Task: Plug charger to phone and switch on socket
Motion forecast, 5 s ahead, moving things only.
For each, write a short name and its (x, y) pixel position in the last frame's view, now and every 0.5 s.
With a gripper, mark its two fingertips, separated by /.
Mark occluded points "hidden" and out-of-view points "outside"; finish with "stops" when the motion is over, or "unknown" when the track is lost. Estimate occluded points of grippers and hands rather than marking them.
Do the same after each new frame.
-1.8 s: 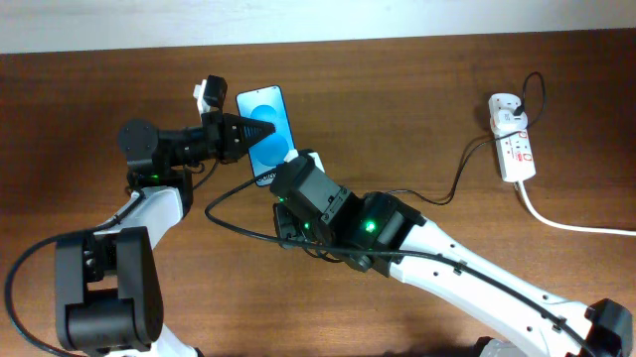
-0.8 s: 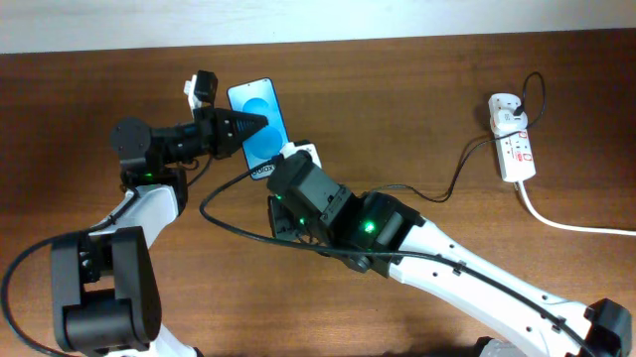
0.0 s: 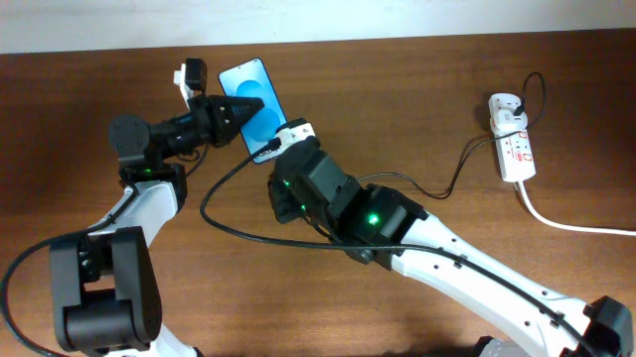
blue-screen smartphone: (254, 110) (296, 142) (379, 140) (346, 168) (344, 174) stops
black charging cable: (429, 182) (430, 181) (457, 195) (448, 196) stops
robot's left gripper: (263, 105)/(263, 104) (305, 136)/(305, 137) (384, 132)/(385, 131) (350, 162)/(352, 162) (337, 166)/(357, 161) (326, 170)/(356, 162) (324, 169)/(356, 163) (291, 173)/(327, 167) (141, 193)/(211, 193) (91, 335)/(166, 327) (81, 353)/(157, 336)
robot's right gripper: (272, 174)/(285, 169) (401, 166)/(456, 158) (492, 181)/(557, 193) (478, 186)/(542, 200) (447, 186)/(507, 197) (420, 183)/(470, 209) (419, 181)/(467, 210) (455, 184)/(482, 202) (544, 175)/(544, 175) (545, 131)/(545, 131) (523, 129)/(524, 129)

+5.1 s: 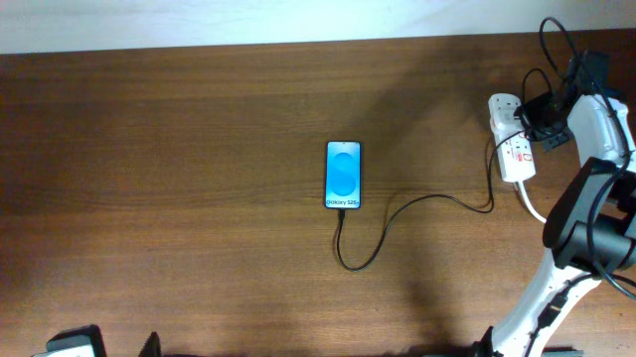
robot's left gripper: (80, 353)/(156, 336) (80, 355)/(156, 339) outside outside (125, 253)/(185, 243) (163, 231)/(212, 223) (163, 231)/(212, 223) (163, 231)/(212, 223) (158, 228)/(212, 226) stops
robot's right gripper: (524, 129)/(524, 129) (516, 141)/(516, 141) outside (631, 84)/outside (627, 103)/outside (632, 104)/outside (629, 105)/outside (616, 142)/outside outside outside (615, 266)/outside

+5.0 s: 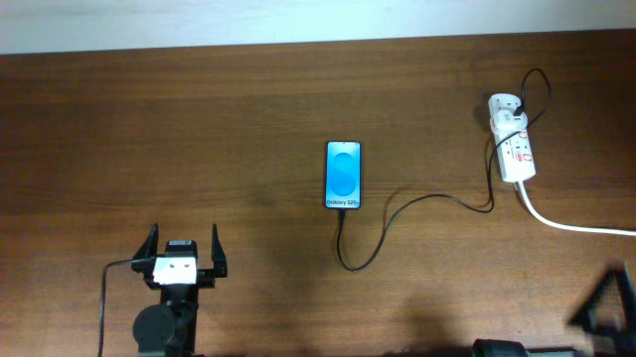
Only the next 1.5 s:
robot's right gripper: (615, 266)/outside (520, 194)/(553, 214) (463, 210)/(512, 216) (460, 212)/(513, 214)

